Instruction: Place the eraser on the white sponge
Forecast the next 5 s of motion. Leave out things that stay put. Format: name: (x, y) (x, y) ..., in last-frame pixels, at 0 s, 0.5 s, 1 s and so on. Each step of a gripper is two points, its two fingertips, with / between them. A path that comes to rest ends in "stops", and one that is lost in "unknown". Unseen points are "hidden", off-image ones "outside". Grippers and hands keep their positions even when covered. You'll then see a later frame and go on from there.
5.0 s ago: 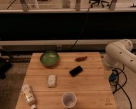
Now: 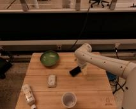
robot's right gripper: (83, 75)/(76, 64) (82, 76)/(74, 66) (81, 77)/(73, 68) (80, 78)/(72, 68) (79, 78)/(71, 69) (78, 79)/(70, 70) (77, 80)/(69, 70) (76, 80)/(67, 71) (75, 80)/(66, 71) (75, 80)/(66, 71) (74, 80)/(65, 71)

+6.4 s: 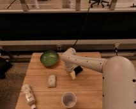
robot's right gripper: (73, 79)/(65, 71) (73, 79)/(65, 71) (73, 79)/(65, 71) (73, 79)/(65, 71) (73, 79)/(65, 70) (73, 79)/(65, 70) (73, 79)/(65, 70) (73, 79)/(65, 70) (79, 77)/(71, 67) (84, 73)/(75, 62) (82, 74)/(73, 64)

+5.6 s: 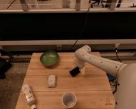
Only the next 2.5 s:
black rectangular eraser: (76, 71) (76, 71) (76, 72) (76, 71) (71, 70) (65, 69)
robot's right gripper: (82, 75)/(73, 66) (81, 75)/(74, 67) (78, 73)/(76, 71) (77, 71)/(76, 71) (71, 69)/(70, 69) (66, 69)/(65, 68)

